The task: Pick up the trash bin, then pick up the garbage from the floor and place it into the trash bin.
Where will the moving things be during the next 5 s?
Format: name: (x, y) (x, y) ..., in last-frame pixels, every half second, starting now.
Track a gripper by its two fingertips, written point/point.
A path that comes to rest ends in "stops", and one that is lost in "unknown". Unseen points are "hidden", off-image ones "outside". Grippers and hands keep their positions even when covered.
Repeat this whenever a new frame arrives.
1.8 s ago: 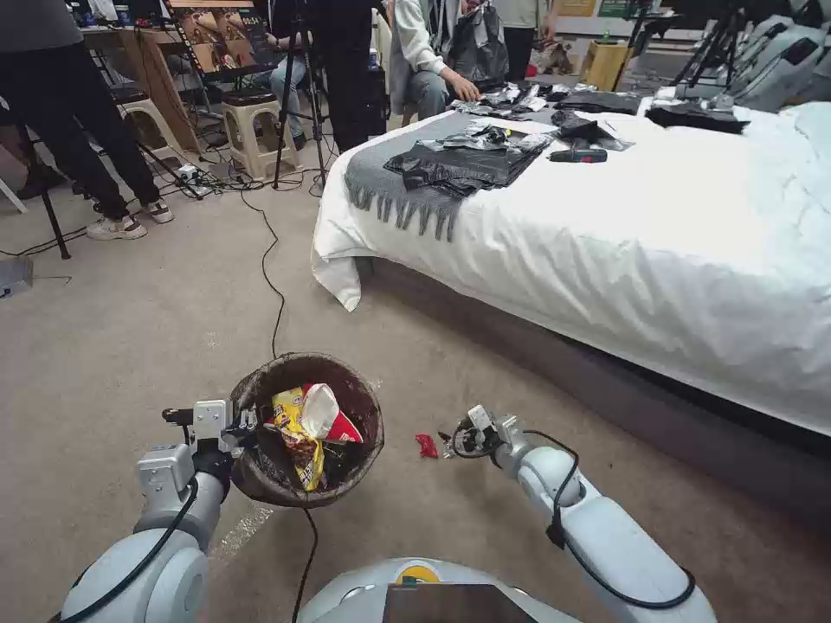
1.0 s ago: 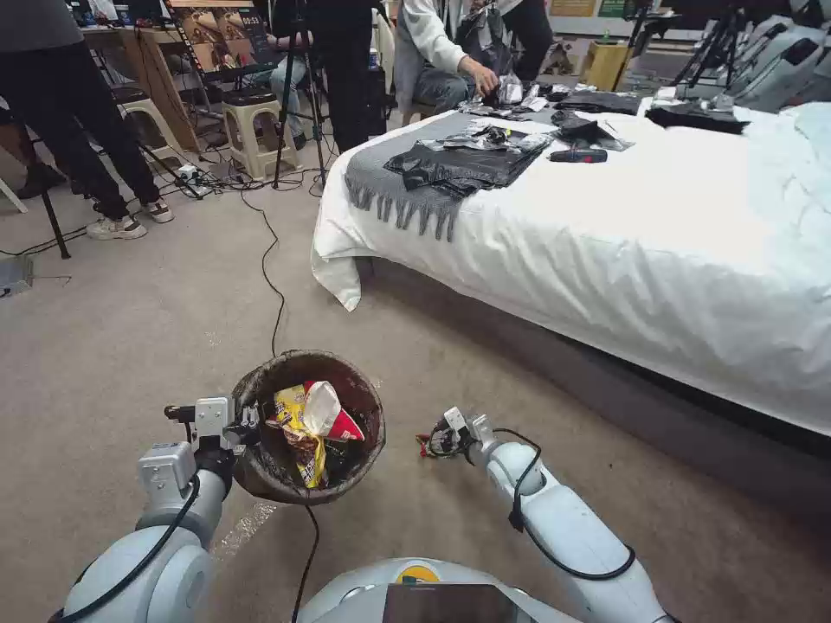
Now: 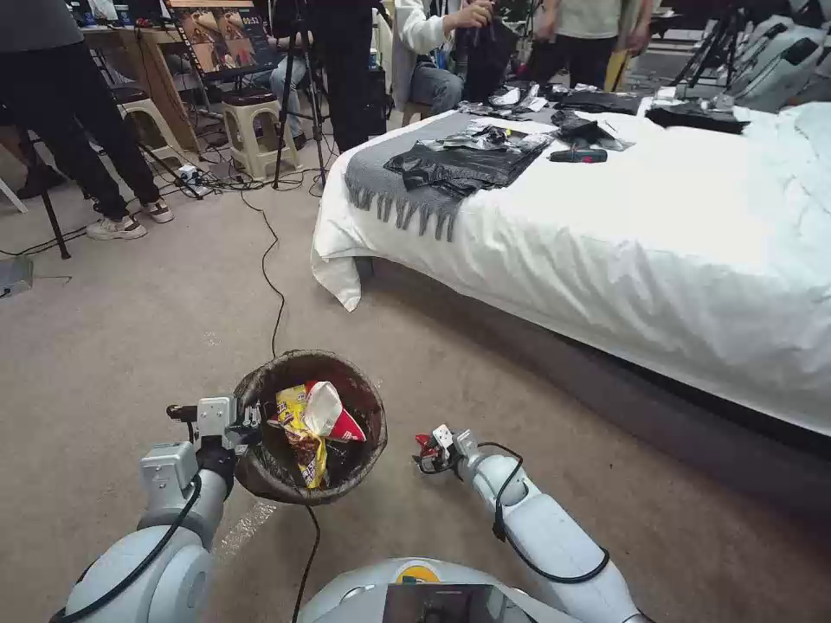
small red wrapper: (426, 445) (426, 445) (426, 443) (431, 436) (432, 434) (434, 420) (442, 360) (422, 333) (360, 357) (319, 384) (309, 414)
robot's right gripper: (441, 438)/(412, 460) (442, 444)/(413, 465) (437, 445)/(416, 461) (432, 451)/(421, 459) (426, 453)/(426, 453) (431, 435)/(431, 435) (450, 376)/(449, 376) (418, 330)/(418, 331) (338, 366)/(338, 366) (317, 408)/(317, 408) (310, 407)/(291, 434)

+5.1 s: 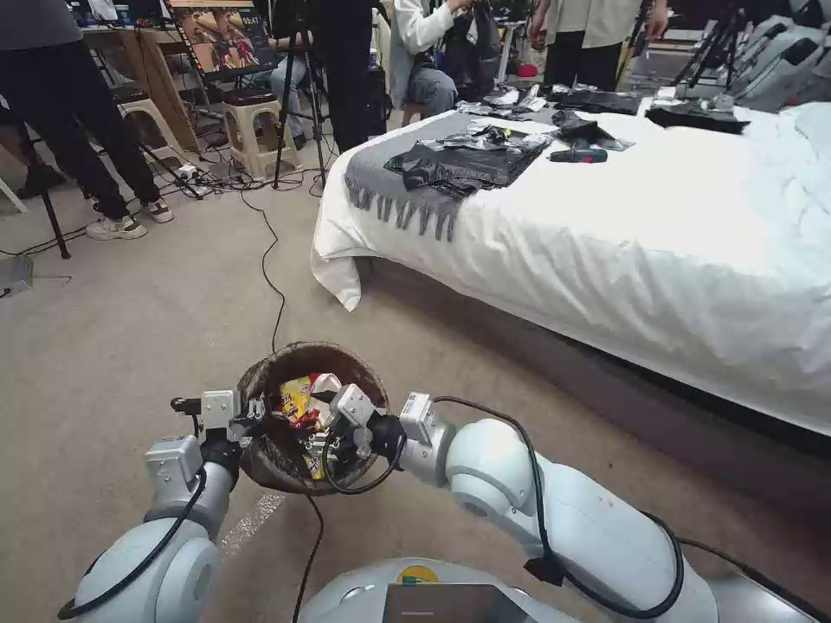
small red wrapper: (306, 421) (303, 445) (304, 448) (300, 453) (296, 448) (299, 442) (300, 447) (300, 450) stops
robot's right gripper: (312, 403)/(289, 436) (341, 367)/(300, 419) (456, 297)/(408, 323) (591, 329)/(527, 336) (611, 380)/(543, 381) (608, 406)/(539, 404) (607, 406)/(539, 405) (606, 408)/(538, 406) stops

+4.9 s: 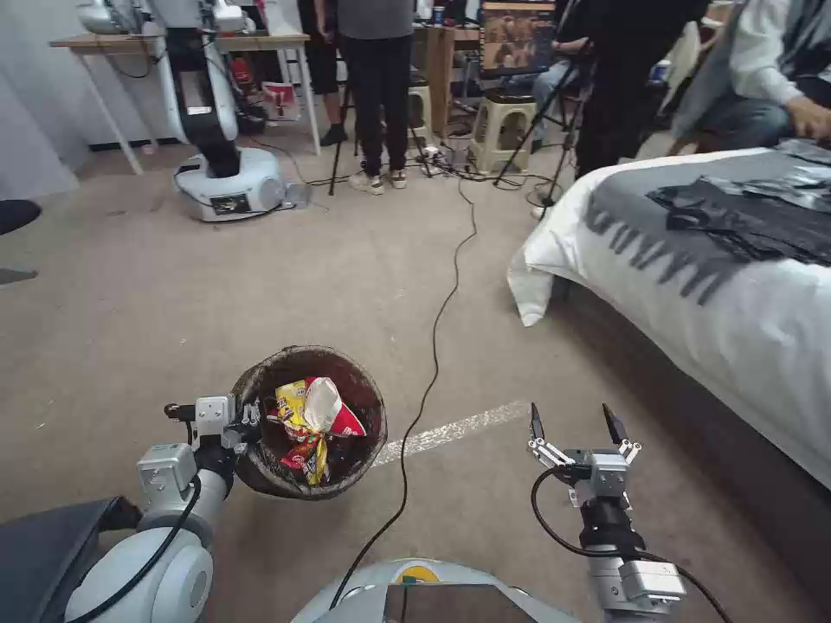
trash bin with black liner: (309, 423) (308, 422) (307, 422) (314, 430) (328, 455) (338, 471) (339, 476) (334, 468) (332, 461) (330, 459) (325, 460)
small red wrapper: (299, 454) (297, 454) (296, 453) (305, 459) (325, 477) (337, 489) (336, 492) (331, 483) (330, 476) (325, 480) (319, 484)
robot's left gripper: (254, 385)/(259, 384) (254, 385)/(259, 385) (253, 383)/(258, 382) (257, 385)/(262, 385) (272, 411)/(276, 410) (286, 434)/(289, 432) (288, 438)/(292, 436) (282, 428)/(286, 426) (286, 424)/(289, 423) (284, 431)/(292, 428) (260, 429)/(297, 418)

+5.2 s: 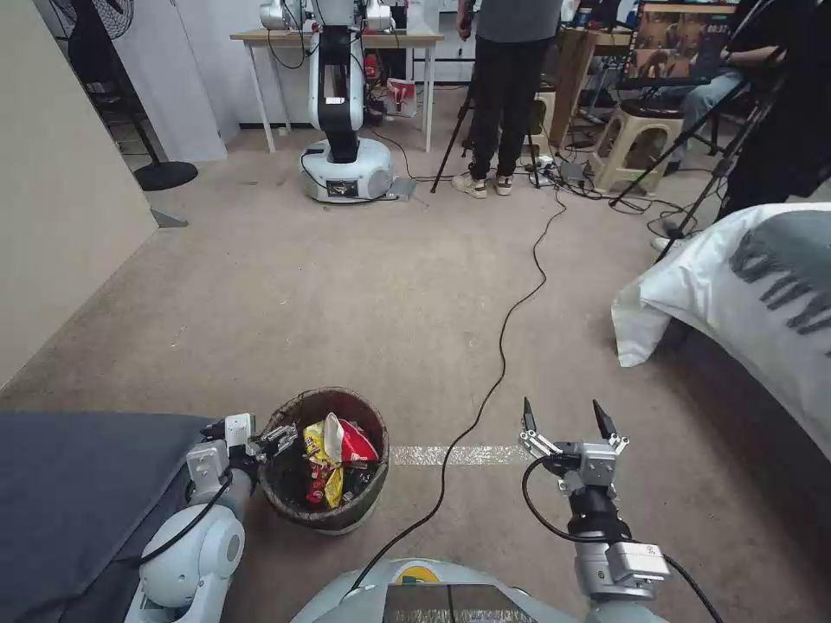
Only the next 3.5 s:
robot's left gripper: (246, 423)/(295, 413) (233, 387)/(289, 382) (211, 356)/(278, 356) (201, 382)/(273, 382) (195, 399)/(269, 398) stops
robot's right gripper: (590, 405)/(526, 402) (592, 404)/(527, 401) (606, 401)/(539, 394) (611, 399)/(542, 393) stops

